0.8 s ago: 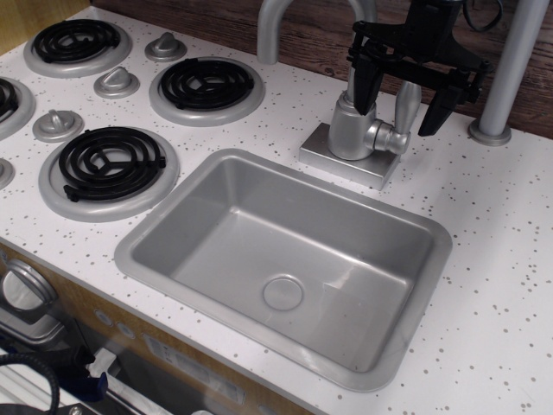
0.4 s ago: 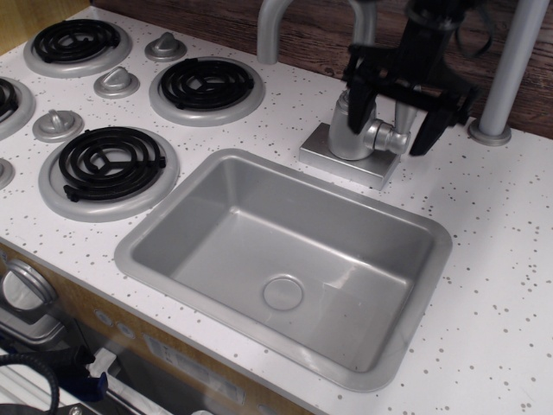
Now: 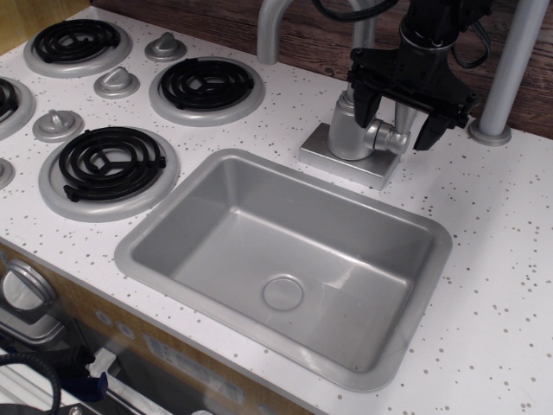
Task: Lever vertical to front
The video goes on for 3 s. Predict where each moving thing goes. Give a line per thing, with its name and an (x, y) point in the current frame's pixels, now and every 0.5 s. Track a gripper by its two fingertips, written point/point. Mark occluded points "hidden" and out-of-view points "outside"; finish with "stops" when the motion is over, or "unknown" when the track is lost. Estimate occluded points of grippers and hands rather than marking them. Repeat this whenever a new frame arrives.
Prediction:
silver faucet lever: (405, 114) (405, 114) (405, 114) (401, 121) (395, 132) (390, 146) (386, 156)
black robot gripper: (362, 127)/(419, 150) (373, 120)/(418, 137) (384, 112)/(418, 124) (383, 121)/(413, 130) (376, 138)/(408, 146) (371, 160)/(402, 166) (366, 176)/(397, 182)

